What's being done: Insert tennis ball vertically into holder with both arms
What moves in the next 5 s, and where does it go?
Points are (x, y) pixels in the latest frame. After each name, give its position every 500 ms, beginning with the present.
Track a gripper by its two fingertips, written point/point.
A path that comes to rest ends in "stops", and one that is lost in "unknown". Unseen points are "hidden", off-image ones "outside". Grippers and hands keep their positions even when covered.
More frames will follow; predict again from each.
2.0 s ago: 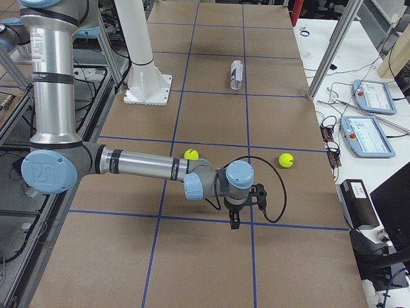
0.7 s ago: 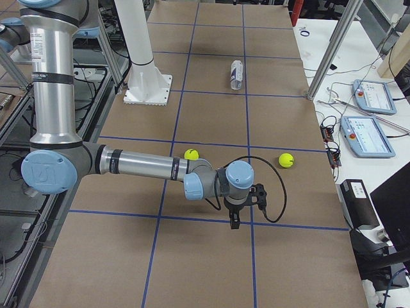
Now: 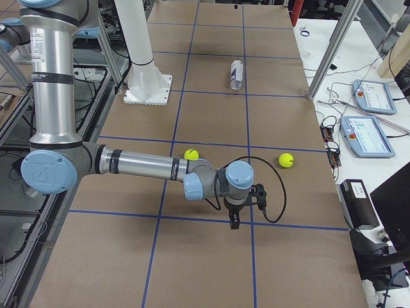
robot's left gripper: (239, 5)/(235, 10) (246, 11)/(240, 15) (245, 35)/(235, 37) (243, 53)/(230, 54) (240, 69)/(225, 70) (241, 75)/(227, 75) (242, 79)/(228, 80) (245, 81)/(231, 82) (245, 84)/(231, 85) stops
robot's right gripper: (231, 203)/(233, 224) (231, 201)/(232, 222) (232, 198)/(234, 220) (232, 196)/(234, 217) (232, 194)/(235, 215) stops

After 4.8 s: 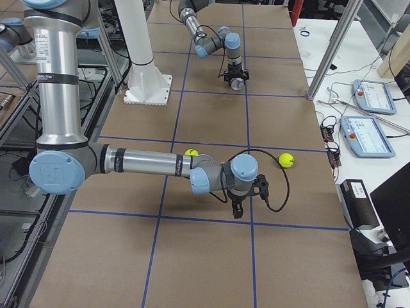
clear tennis ball can: (236, 74) (237, 75) (241, 73) (246, 70) (247, 67) (245, 68) (241, 69) (236, 73) (232, 75) stops
robot's left gripper: (244, 85)/(230, 86) (243, 87)/(231, 87) (247, 83)/(236, 85) (256, 74)/(244, 78) (256, 66)/(245, 71) (258, 53)/(247, 59) (253, 55)/(241, 59) (244, 59)/(233, 63) (242, 61)/(231, 65) stops
robot's right gripper: (232, 193)/(236, 213) (233, 192)/(236, 213) (236, 190)/(239, 210) (244, 184)/(248, 204) (249, 178)/(254, 197) (256, 167)/(260, 186) (267, 152)/(271, 170) (263, 142)/(265, 159) (229, 138)/(228, 154) (211, 138)/(208, 154) (201, 142)/(198, 158)

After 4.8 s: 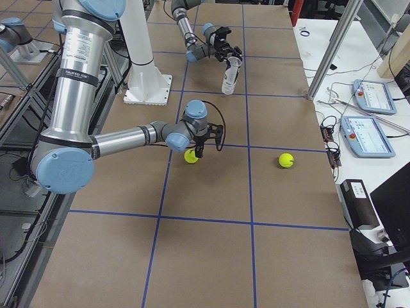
clear tennis ball can: (231, 76) (231, 76) (231, 76) (230, 76) (227, 77) (227, 77) (225, 77) (224, 78) (223, 79) stops
yellow tennis ball: (191, 156) (191, 156) (191, 156) (192, 155) (196, 147) (215, 120) (226, 88) (228, 74) (227, 66) (226, 59) (225, 58)
robot's left gripper: (241, 62)/(230, 65) (241, 62)/(230, 66) (241, 62)/(230, 66) (239, 62)/(228, 66) (236, 63)/(225, 66) (236, 63)/(225, 66) (234, 63)/(223, 67) (232, 64)/(221, 68) (230, 65)/(219, 68) (230, 65)/(218, 69) (228, 66)/(215, 70)
robot's right gripper: (204, 141)/(201, 156) (197, 146)/(193, 161) (192, 149)/(189, 164) (192, 152)/(190, 163) (197, 142)/(195, 153) (215, 115)/(213, 126) (227, 82)/(224, 92) (228, 68)/(225, 78) (227, 59)/(224, 69) (226, 56)/(223, 66) (226, 55)/(222, 65)

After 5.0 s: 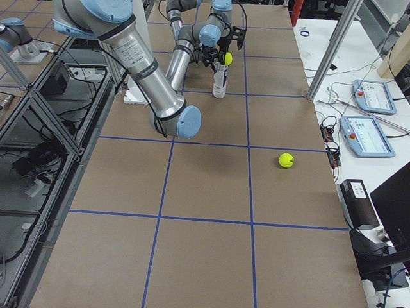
yellow tennis ball: (225, 58) (224, 58) (222, 63) (220, 79) (219, 90) stops
yellow tennis ball: (286, 160) (286, 160) (286, 160) (286, 160) (286, 160) (286, 160) (286, 160) (286, 160) (287, 158) (288, 156) (283, 141)
robot's right gripper: (226, 56)/(222, 65) (224, 56)/(221, 64) (223, 56)/(220, 65) (222, 54)/(218, 66) (222, 54)/(218, 67) (241, 78)/(237, 91) (278, 129)/(276, 143) (289, 151)/(289, 164) (287, 154)/(287, 167) (286, 156)/(286, 167) (287, 139)/(287, 148)

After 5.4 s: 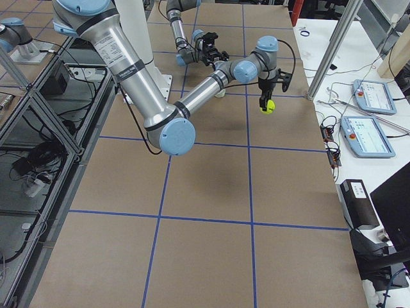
yellow tennis ball: (267, 107) (250, 86) (234, 65) (223, 54) (221, 57) (220, 67) (220, 76) (220, 81) stops
robot's left gripper: (227, 65)/(215, 69) (227, 65)/(215, 69) (227, 65)/(215, 69) (227, 65)/(215, 69) (228, 65)/(216, 69) (228, 65)/(216, 69) (228, 64)/(215, 68) (230, 55)/(218, 58) (248, 44)/(238, 48) (267, 36)/(262, 43) (277, 24)/(275, 31)
robot's right gripper: (267, 101)/(263, 110) (242, 66)/(236, 74) (229, 51)/(224, 59) (225, 51)/(219, 59) (223, 52)/(217, 60) (223, 52)/(215, 63) (224, 53)/(215, 64) (234, 62)/(225, 73) (247, 75)/(238, 87) (259, 104)/(254, 116) (267, 121)/(262, 135)

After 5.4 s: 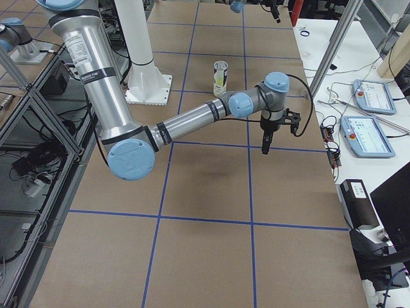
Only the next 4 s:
robot's left gripper: (277, 16)/(278, 23) (269, 13)/(270, 18) (260, 9)/(259, 14) (254, 1)/(253, 7) outside/(246, 2) outside/(237, 0) outside/(229, 1) outside/(227, 1) outside/(225, 1)
robot's right gripper: (268, 138)/(265, 154) (266, 158)/(265, 176) (260, 172)/(259, 191) (253, 181)/(253, 202) (251, 183)/(250, 204) (249, 185)/(248, 205) (245, 189)/(245, 210) (242, 195)/(242, 216) (239, 200)/(240, 221)

